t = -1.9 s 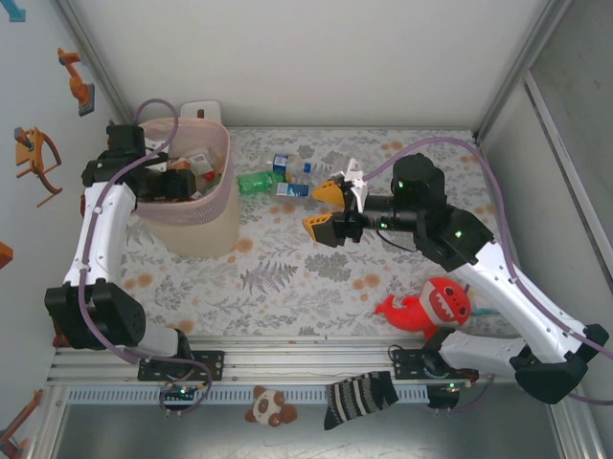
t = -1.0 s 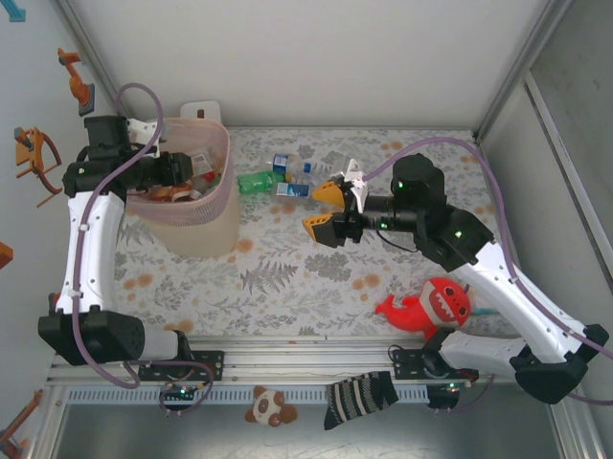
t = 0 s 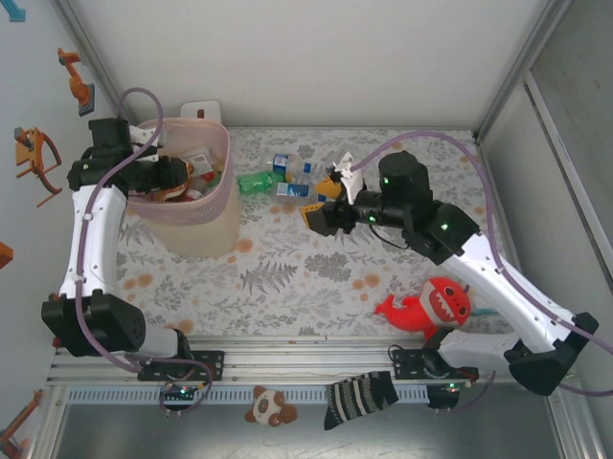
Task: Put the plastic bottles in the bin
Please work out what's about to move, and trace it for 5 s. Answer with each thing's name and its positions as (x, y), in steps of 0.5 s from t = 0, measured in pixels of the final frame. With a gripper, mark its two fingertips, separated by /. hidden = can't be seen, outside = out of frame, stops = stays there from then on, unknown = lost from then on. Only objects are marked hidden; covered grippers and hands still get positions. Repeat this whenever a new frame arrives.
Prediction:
clear bottle with long blue label: (298, 192) (298, 192) (298, 192) (298, 192) (298, 192) (298, 195) (299, 191) (301, 180) (306, 145) (300, 141) (298, 140)
robot's left gripper: (174, 174)/(185, 172) (185, 164)/(195, 162) (188, 162)/(198, 161) (191, 166)/(201, 165) (191, 167)/(201, 166) (191, 168)/(201, 168) (197, 170)/(207, 170) (214, 163)/(227, 163) (248, 145)/(265, 150) (277, 134)/(300, 147) (293, 137)/(316, 147)
robot's right gripper: (301, 211)/(315, 191) (302, 190)/(324, 183) (293, 192)/(312, 183) (300, 196)/(309, 178) (293, 204)/(299, 184) (293, 206)/(297, 192) (296, 210)/(300, 197) (296, 191)/(304, 178) (301, 160)/(313, 147) (294, 157)/(307, 142) (291, 160)/(303, 144)

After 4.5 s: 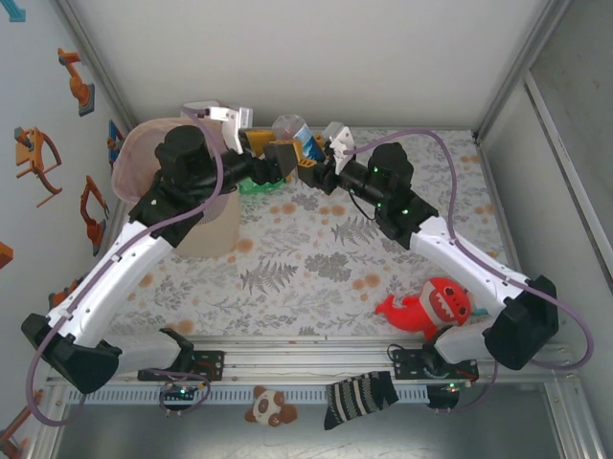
clear bottle with long blue label: (300, 141) (298, 140) (296, 140) (294, 140) (292, 140) (264, 131) (204, 131) (155, 157) (147, 169) (148, 175) (155, 177)
robot's left gripper: (277, 134)/(300, 147) (294, 137)/(316, 147) (298, 136)/(317, 145) (300, 137)/(316, 145) (298, 138)/(313, 146) (267, 124)/(284, 132) (192, 119)/(214, 125) (143, 140)/(166, 145) (136, 157)/(157, 163) (138, 168)/(164, 173) (128, 152)/(161, 157)
robot's right gripper: (294, 157)/(307, 142) (291, 160)/(304, 144) (294, 157)/(308, 141) (295, 157)/(308, 140) (290, 164)/(308, 140) (295, 178)/(313, 151) (301, 183)/(319, 156) (301, 184)/(318, 157) (297, 186)/(314, 160) stops

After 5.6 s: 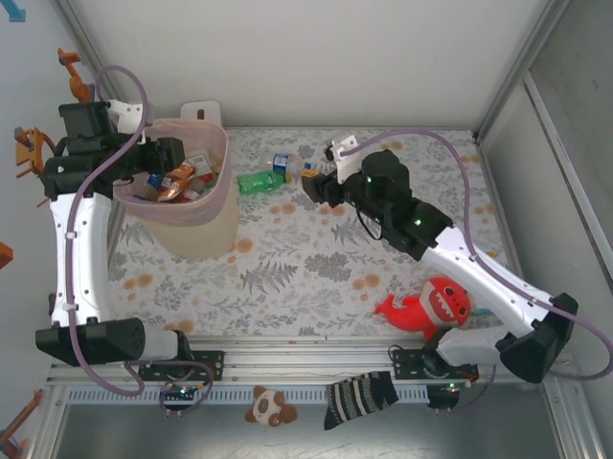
clear bottle with white cap: hidden hidden (335, 173) (335, 173) (336, 174) (338, 176) (340, 178) (342, 182) (346, 180) (338, 166) (316, 156)
robot's left gripper: (159, 147)/(181, 148) (187, 151)/(204, 151) (204, 152)/(219, 154) (204, 153)/(220, 155) (204, 154)/(219, 156) (205, 154)/(220, 156) (205, 154)/(220, 156) (206, 154)/(222, 156) (208, 154)/(223, 156) (212, 148)/(227, 151) (232, 139)/(246, 147)
robot's right gripper: (305, 171)/(328, 157) (326, 160)/(350, 163) (337, 164)/(359, 173) (335, 163)/(355, 174) (336, 174)/(353, 184) (338, 185)/(357, 195) (336, 188)/(356, 198) (337, 198)/(356, 207) (341, 196)/(357, 204) (329, 183)/(346, 187) (305, 179)/(317, 170)

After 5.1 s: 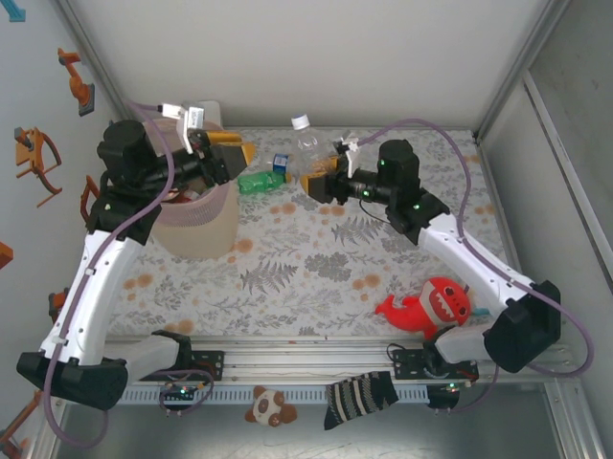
clear bottle with white cap: (311, 154) (298, 162) (290, 164) (290, 166) (278, 161) (251, 147) (223, 132) (192, 138) (181, 145) (186, 139) (187, 144)
robot's left gripper: (241, 138)/(253, 150) (272, 146)/(280, 174) (292, 156)/(295, 186) (294, 161)/(296, 186) (295, 162)/(297, 185) (291, 159)/(295, 181) (233, 128)/(249, 140) (181, 133)/(195, 125) (161, 144)/(167, 126) (177, 140)/(178, 121) (179, 144)/(177, 115)
robot's right gripper: (301, 179)/(311, 168) (288, 191)/(290, 173) (282, 196)/(282, 176) (281, 199)/(280, 179) (282, 201)/(282, 179) (291, 211)/(295, 179) (301, 214)/(310, 183) stops

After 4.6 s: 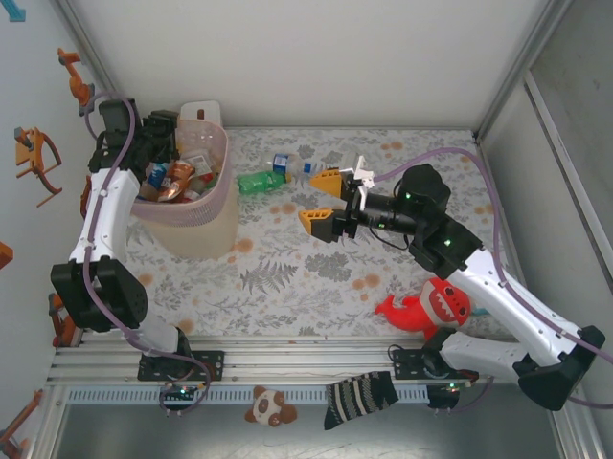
clear bottle with white cap: (187, 138) (187, 146) (187, 151) stops
robot's left gripper: (179, 139)/(179, 120) (176, 144)/(174, 114) (177, 150)/(176, 123) (177, 127)/(178, 120) (187, 134)/(187, 133) (184, 126)/(184, 123) (173, 119)/(175, 113) (174, 151)/(179, 146) (175, 167)/(179, 161) (178, 179)/(182, 174) (179, 181)/(183, 175)
robot's right gripper: (300, 214)/(311, 185) (304, 215)/(314, 185) (304, 216)/(314, 186) (304, 216)/(314, 187) (304, 215)/(315, 186) (303, 202)/(320, 180) (293, 198)/(306, 175) (285, 203)/(286, 180) (269, 200)/(269, 175) (261, 193)/(261, 165) (264, 197)/(264, 173)

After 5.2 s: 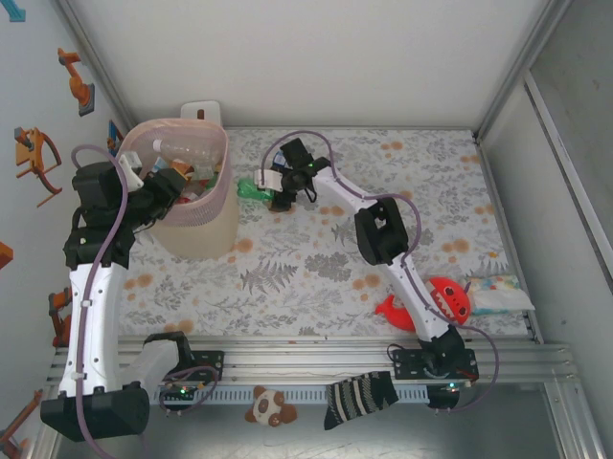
green plastic bottle: (261, 191) (264, 203) (265, 203) (267, 202) (273, 199) (278, 197) (276, 175) (273, 157) (267, 155) (265, 156) (238, 141)
robot's left gripper: (180, 182)/(184, 176) (182, 181)/(186, 175) (186, 179)/(190, 174) (189, 179)/(193, 174) (183, 173)/(189, 165) (180, 164)/(188, 157) (212, 147)/(223, 146) (253, 152)/(267, 158) (262, 153)/(276, 160) (264, 152)/(276, 159) (233, 136)/(250, 143)
robot's right gripper: (269, 205)/(269, 183) (278, 220)/(281, 203) (285, 221)/(290, 206) (284, 216)/(287, 207) (286, 219)/(289, 212) (295, 215)/(300, 208) (297, 195)/(303, 188) (288, 190)/(294, 182) (283, 189)/(288, 181) (282, 190)/(287, 182) (286, 197)/(299, 176)

